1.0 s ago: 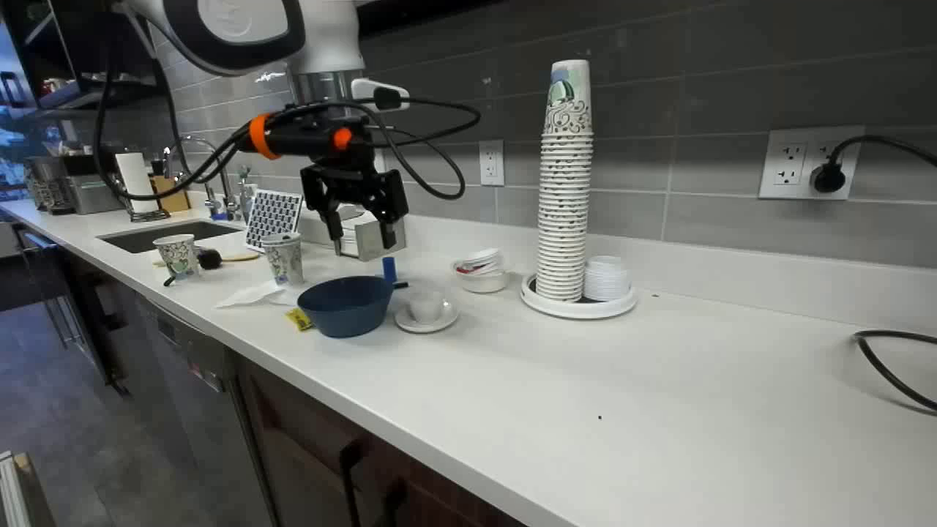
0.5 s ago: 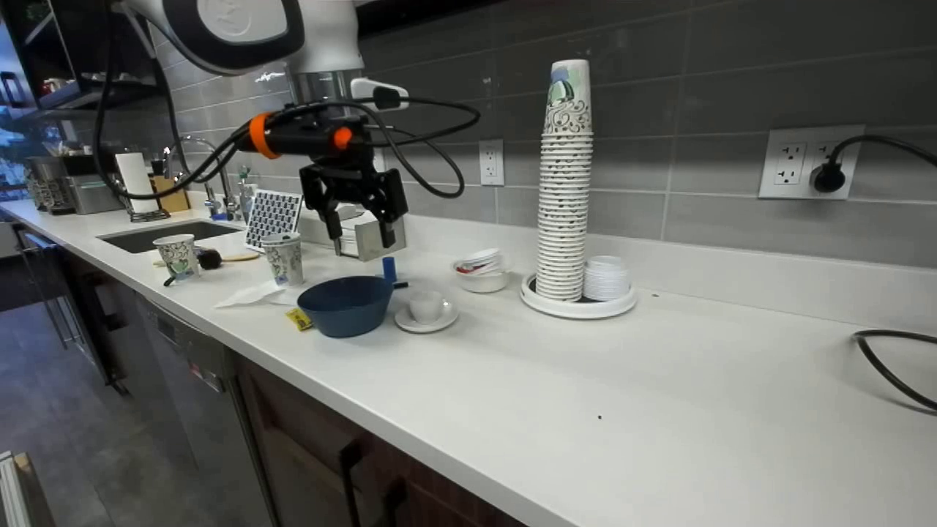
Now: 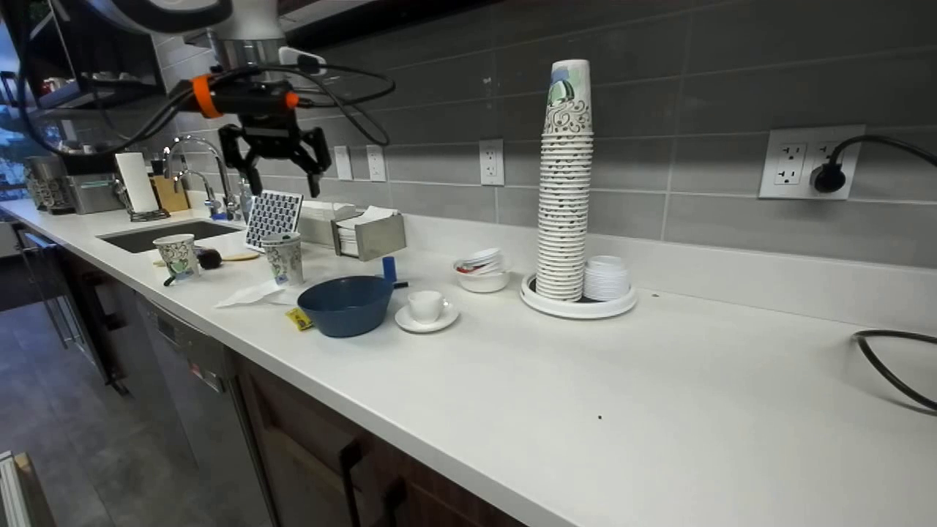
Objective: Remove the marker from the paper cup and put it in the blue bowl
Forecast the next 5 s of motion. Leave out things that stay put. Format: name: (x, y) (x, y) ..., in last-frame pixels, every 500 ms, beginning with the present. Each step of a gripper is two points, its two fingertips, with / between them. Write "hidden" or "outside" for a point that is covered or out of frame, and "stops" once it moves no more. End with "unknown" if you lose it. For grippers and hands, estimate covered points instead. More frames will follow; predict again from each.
gripper: (318, 197)/(266, 196) (235, 190)/(181, 196) (229, 186)/(176, 195) (217, 192)/(170, 198) (228, 195)/(183, 200) (271, 208)/(229, 211) (287, 222)/(253, 224) (285, 232)/(269, 233) (292, 229)/(267, 232) (291, 233)/(273, 236) (298, 236)/(280, 239)

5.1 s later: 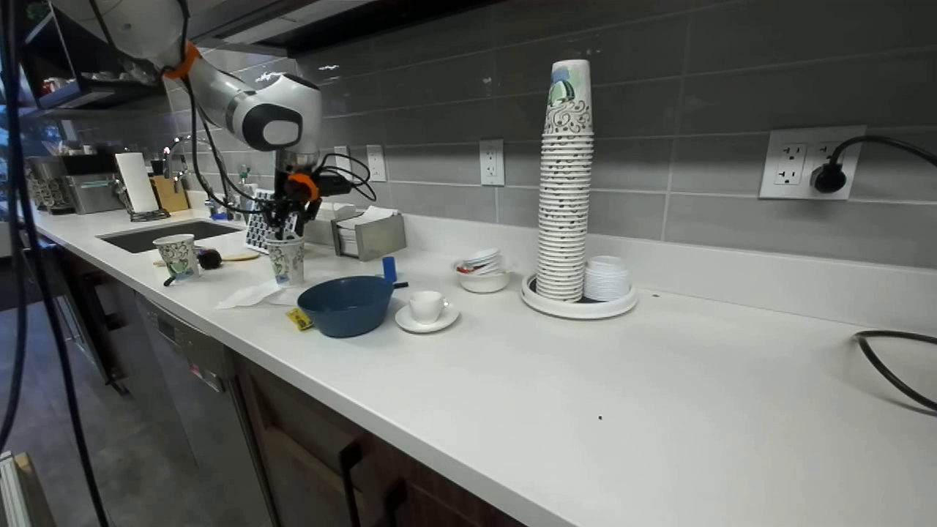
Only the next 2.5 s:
green marker: (287, 256) (287, 257) (284, 224) (279, 173) (313, 175) (357, 206)
patterned paper cup: (287, 259) (284, 260) (275, 260) (264, 259) stops
white paper napkin: (252, 294) (250, 295) (244, 296) (236, 296) stops
gripper: (300, 236)/(281, 240) (297, 243)/(285, 246) (271, 231)/(265, 233) (253, 168)/(247, 171) (335, 150)/(327, 153) (358, 222)/(347, 223)

